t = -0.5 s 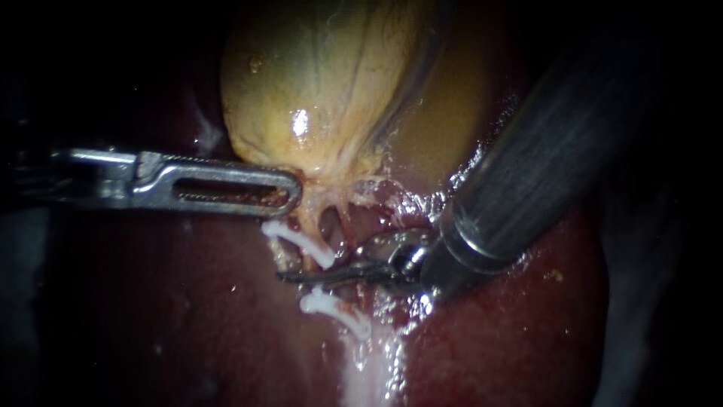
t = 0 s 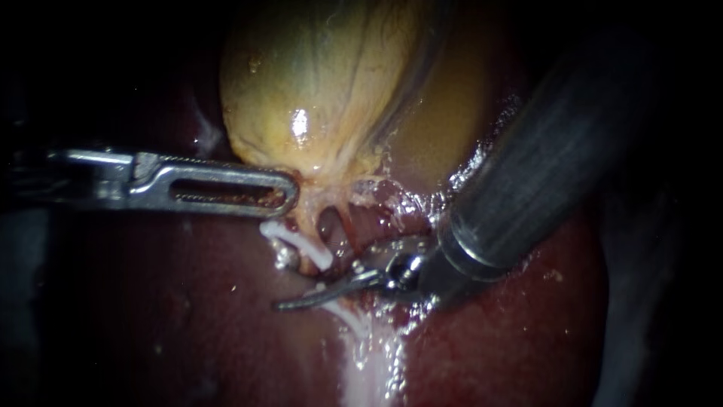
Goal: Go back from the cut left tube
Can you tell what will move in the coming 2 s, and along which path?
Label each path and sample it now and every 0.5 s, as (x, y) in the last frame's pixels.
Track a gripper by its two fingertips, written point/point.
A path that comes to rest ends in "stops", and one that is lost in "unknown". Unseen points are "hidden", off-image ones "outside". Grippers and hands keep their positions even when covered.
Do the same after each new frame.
left gripper: (297, 191)/(294, 197) (295, 189)/(291, 195) (293, 189)/(290, 194) (294, 189)/(291, 195) (313, 199)/(310, 205)
right gripper: (272, 306)/(294, 271) (308, 327)/(310, 280) (367, 316)/(360, 259) (430, 283)/(421, 220) (453, 270)/(443, 205)

